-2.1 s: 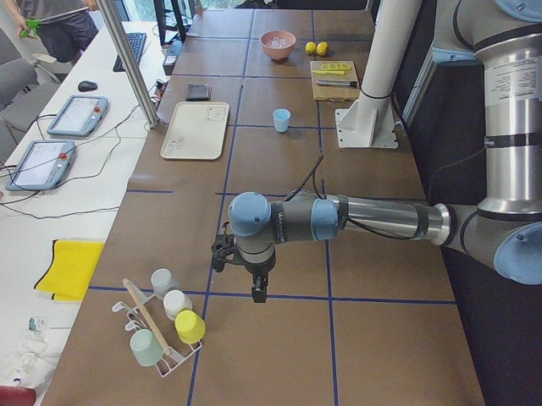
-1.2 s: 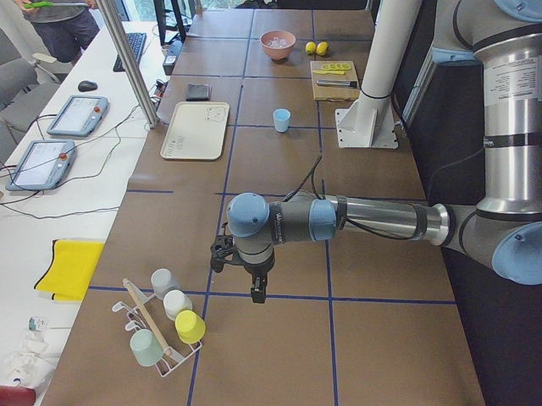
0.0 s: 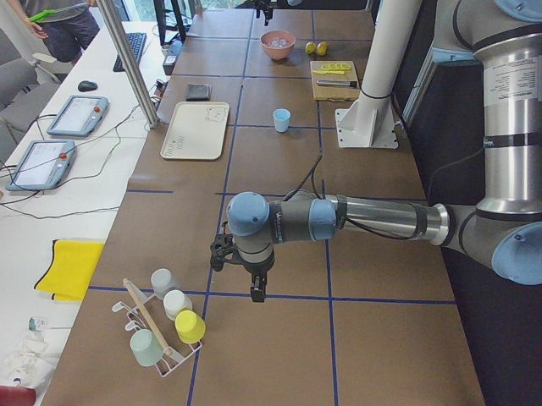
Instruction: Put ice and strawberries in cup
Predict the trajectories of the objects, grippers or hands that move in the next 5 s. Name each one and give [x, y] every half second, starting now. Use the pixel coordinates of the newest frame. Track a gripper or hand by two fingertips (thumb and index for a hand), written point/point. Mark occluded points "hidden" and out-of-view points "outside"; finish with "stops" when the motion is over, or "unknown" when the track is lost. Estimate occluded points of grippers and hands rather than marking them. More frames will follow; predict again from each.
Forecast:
clear ice cube: [275, 41] [275, 41] [275, 41] [275, 41] [274, 38] [273, 36] [271, 40] [270, 50] [270, 63] [274, 80] [279, 98]
far robot gripper: [266, 25]/[270, 20] [272, 38]/[276, 33] [276, 42]/[273, 37] [278, 43]/[270, 39] [276, 40]/[271, 37] [273, 37]/[271, 34] [271, 40]/[271, 38] [270, 51]/[270, 48] [270, 63]/[271, 60] [274, 81]/[275, 78] [279, 99]/[280, 96]
human hand on the left: [42, 30]/[47, 37] [43, 29]/[45, 36] [56, 25]/[57, 31] [67, 22]/[68, 28] [68, 24]/[68, 29] [68, 26]/[68, 31] [82, 22]/[81, 27] [110, 11]/[109, 15] [130, 3]/[130, 7] outside outside

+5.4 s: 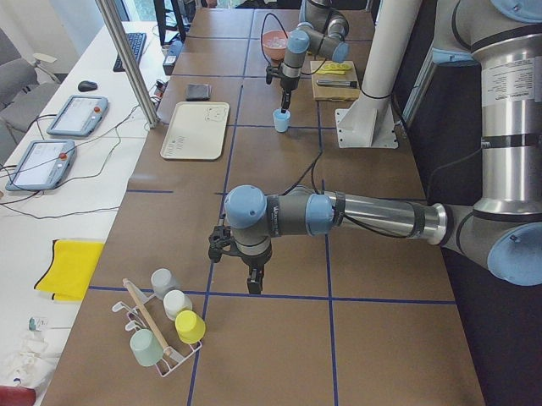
far robot gripper: [283, 113]/[284, 110] [282, 110]/[283, 107] [281, 101]/[281, 98] [279, 80]/[279, 76] [277, 59]/[277, 55] [275, 43]/[276, 39] [274, 38]/[275, 35] [274, 36]/[275, 33] [276, 38]/[276, 36] stops

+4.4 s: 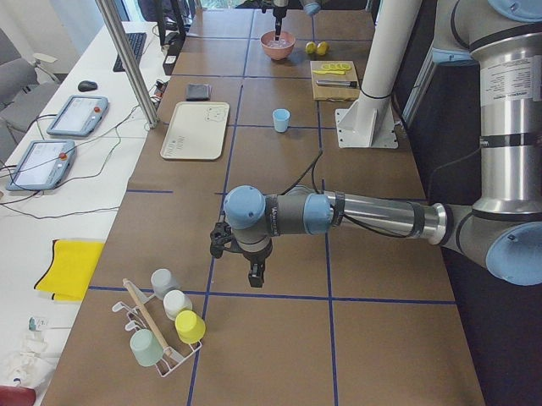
clear ice cube: [278, 41] [278, 41] [278, 41] [278, 41] [278, 40] [273, 47] [267, 55] [263, 64] [274, 86] [284, 105] hidden
far robot gripper: [277, 41]/[278, 38] [277, 41]/[278, 39] [278, 42]/[278, 39] [278, 42]/[278, 39] [278, 41]/[279, 38] [273, 47]/[274, 45] [267, 55]/[268, 53] [263, 65]/[264, 62] [275, 87]/[275, 84] [285, 107]/[285, 104] [285, 109]/[285, 106]

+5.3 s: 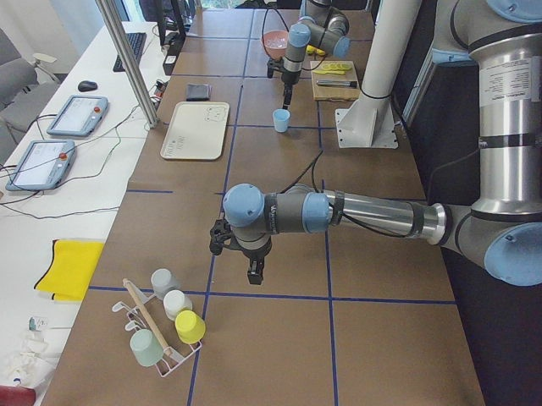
far robot gripper: [285, 110]/[285, 107] [274, 82]/[275, 79] [269, 57]/[270, 53] [273, 34]/[273, 31] [276, 35]/[276, 32] [279, 36]/[279, 34] [283, 40]/[283, 37] [286, 42]/[287, 39] [286, 42]/[286, 40] [285, 41]/[285, 38] [278, 38]/[278, 35]

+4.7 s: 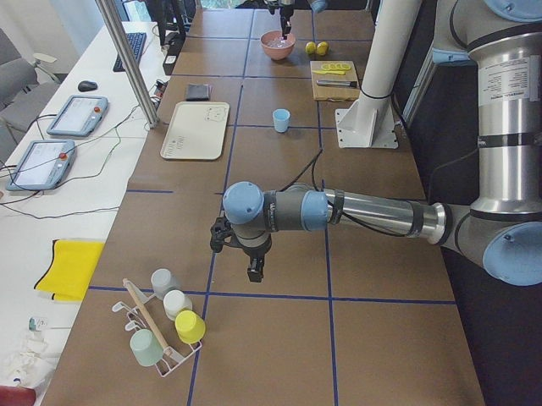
clear ice cube: [284, 39] [272, 36] [270, 52] [274, 79] [278, 100] [282, 107] hidden hidden hidden hidden hidden
near robot gripper: [255, 282]/[255, 277] [255, 282]/[255, 277] [254, 281]/[254, 276] [253, 280]/[253, 275] [252, 280]/[252, 275] [252, 280]/[252, 275] [252, 280]/[252, 275] [251, 278]/[251, 273] [246, 273]/[248, 268] [241, 269]/[243, 263] [235, 264]/[237, 258]
far robot gripper: [285, 40]/[285, 37] [274, 37]/[274, 34] [272, 53]/[272, 50] [276, 81]/[276, 78] [280, 101]/[281, 98] [284, 108]/[285, 105] [282, 107]/[283, 104] [275, 95]/[276, 91] [258, 62]/[258, 59] [248, 44]/[248, 41] outside
human hand on the left: outside outside outside outside [83, 18]/[81, 25] [83, 17]/[80, 23] [89, 13]/[86, 19] [93, 9]/[90, 15] [93, 7]/[90, 12] stops

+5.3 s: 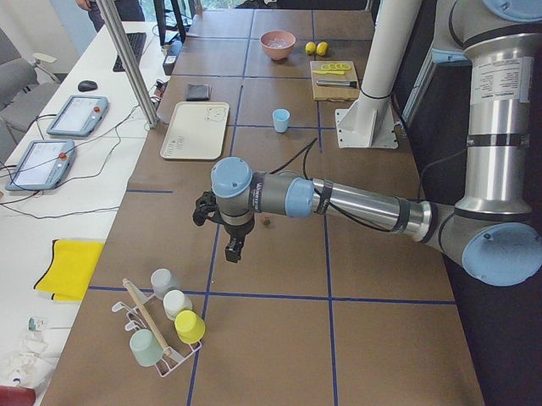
red strawberry: [266, 221] [266, 221] [266, 221] [266, 221] [266, 221] [266, 221] hidden hidden [266, 214] [265, 189] [265, 172]
near robot gripper: [231, 261]/[234, 255] [230, 253]/[232, 247] [229, 245]/[231, 239] [239, 237]/[241, 231] [253, 230]/[255, 225] [263, 225]/[264, 221] [264, 228]/[265, 223] [263, 226]/[266, 222] [263, 218]/[266, 215] [264, 192]/[266, 189] [264, 175]/[267, 172]
human hand on the left: [89, 5]/[87, 10] [87, 4]/[85, 8] [84, 2]/[83, 6] [83, 9]/[82, 13] [83, 18]/[81, 23] [86, 23]/[84, 29] [96, 22]/[95, 26] outside outside outside outside

